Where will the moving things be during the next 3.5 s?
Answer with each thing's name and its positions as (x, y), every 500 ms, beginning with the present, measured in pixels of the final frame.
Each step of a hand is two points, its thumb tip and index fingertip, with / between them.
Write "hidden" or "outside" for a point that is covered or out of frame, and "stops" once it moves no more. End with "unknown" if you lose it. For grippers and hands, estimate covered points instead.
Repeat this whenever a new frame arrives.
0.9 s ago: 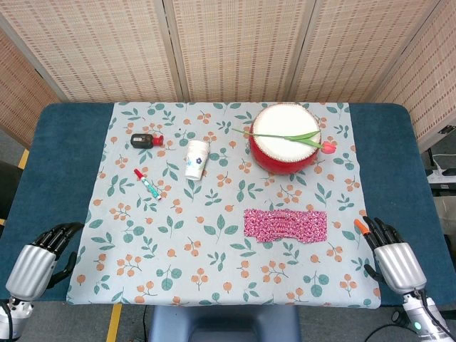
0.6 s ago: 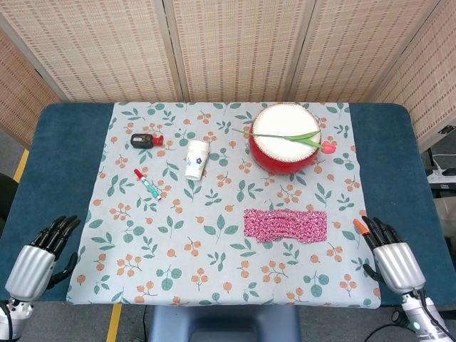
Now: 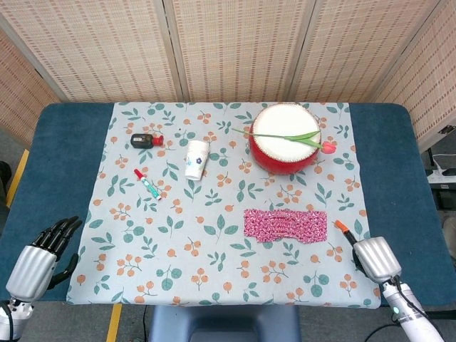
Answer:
pink patterned playing card: (318, 225) (318, 225) (321, 222) (336, 233) (347, 248) stops
pink patterned playing card: (316, 226) (316, 226) (316, 226) (318, 226) (320, 225) (325, 221) (335, 214) (347, 208)
right robot hand: (354, 255)/(336, 222) (333, 252)/(318, 226) (331, 247)/(317, 222) (347, 258)/(333, 233) (353, 263)/(343, 243) (346, 253)/(334, 232) (348, 243)/(339, 221) (358, 237)/(353, 214)

